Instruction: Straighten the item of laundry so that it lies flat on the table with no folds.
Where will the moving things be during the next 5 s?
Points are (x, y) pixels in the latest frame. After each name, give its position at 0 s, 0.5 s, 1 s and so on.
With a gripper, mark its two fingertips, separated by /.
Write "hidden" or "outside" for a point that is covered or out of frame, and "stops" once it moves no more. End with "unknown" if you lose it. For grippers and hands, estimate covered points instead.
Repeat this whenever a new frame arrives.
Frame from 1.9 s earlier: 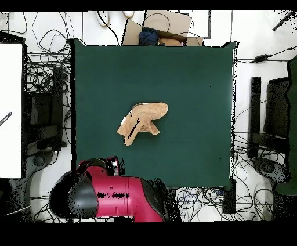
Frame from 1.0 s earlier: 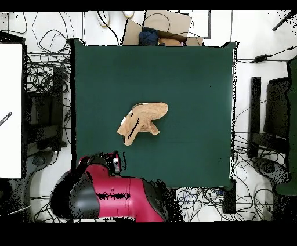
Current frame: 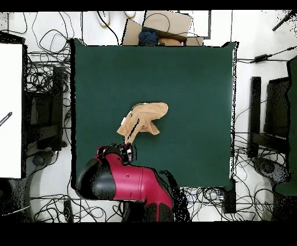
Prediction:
gripper: (118, 144)/(128, 143) (124, 143)/(134, 142) (128, 134)/(138, 134) (129, 128)/(139, 128) (130, 130)/(139, 130) (130, 128)/(140, 127) (131, 128)/(141, 128) (132, 132)/(141, 132) (136, 135)/(145, 135) (134, 128)/(143, 128) (125, 119)/(135, 118)

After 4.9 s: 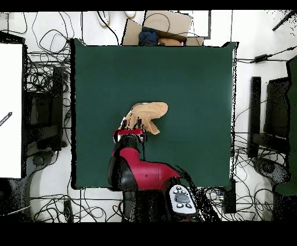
gripper: (127, 120)/(137, 120) (118, 117)/(128, 116) (120, 119)/(130, 119) (129, 123)/(138, 124) (134, 126)/(144, 128) (139, 124)/(149, 125) (140, 122)/(150, 124) (132, 119)/(142, 120) (122, 115)/(132, 116) (123, 119)/(133, 120) (127, 131)/(136, 133)

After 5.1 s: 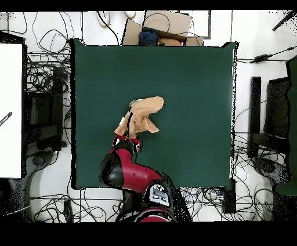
gripper: (129, 132)/(138, 134) (136, 134)/(144, 135) (135, 131)/(144, 132) (128, 128)/(138, 128) (124, 127)/(133, 127) (123, 126)/(133, 126) (126, 123)/(135, 123) (131, 114)/(140, 114) (135, 103)/(145, 104) (141, 102)/(141, 102) (141, 104)/(141, 104)

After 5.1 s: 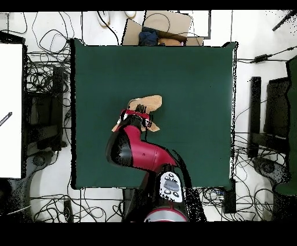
gripper: (141, 105)/(141, 105) (144, 106)/(144, 106) (139, 104)/(149, 107) (139, 104)/(149, 107) (144, 104)/(153, 106) (148, 105)/(157, 108) (147, 107)/(155, 110) (144, 108)/(153, 110) (141, 106)/(150, 109) (134, 105)/(143, 106) (132, 104)/(141, 106)

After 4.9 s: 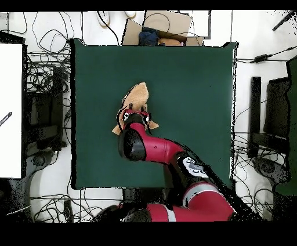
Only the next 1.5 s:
gripper: (132, 104)/(141, 106) (131, 105)/(140, 106) (133, 105)/(142, 106) (124, 102)/(134, 102)

